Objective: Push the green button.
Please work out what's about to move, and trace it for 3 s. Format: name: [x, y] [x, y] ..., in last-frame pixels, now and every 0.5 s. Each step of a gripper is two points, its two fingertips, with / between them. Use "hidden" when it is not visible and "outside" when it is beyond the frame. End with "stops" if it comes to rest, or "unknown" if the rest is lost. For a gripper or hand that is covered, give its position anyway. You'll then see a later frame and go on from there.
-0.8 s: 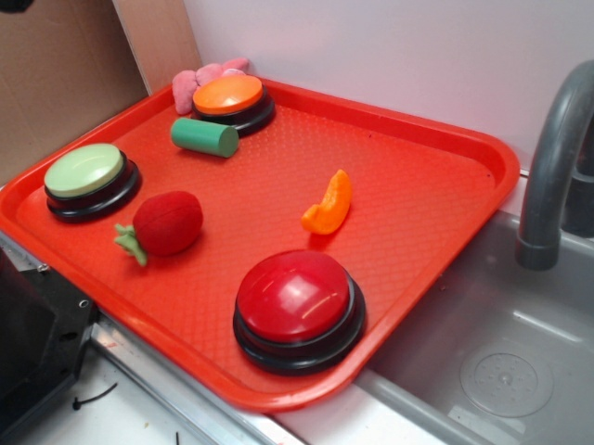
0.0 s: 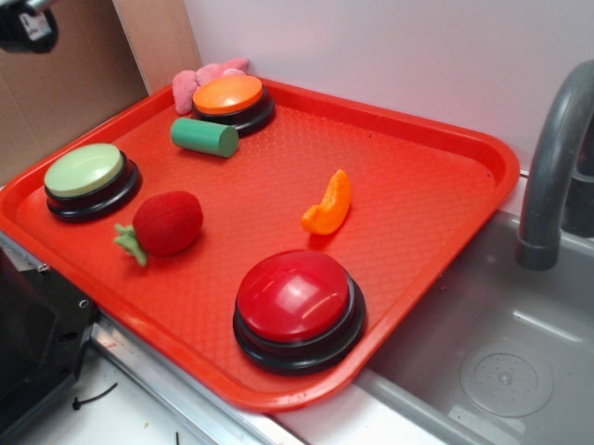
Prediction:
robot's right gripper: outside/[36, 43] [49, 115]/[108, 118] [71, 162]/[125, 172] [82, 158]/[135, 171] [73, 130]/[125, 140] [51, 95]/[105, 105] [23, 71]/[80, 79]

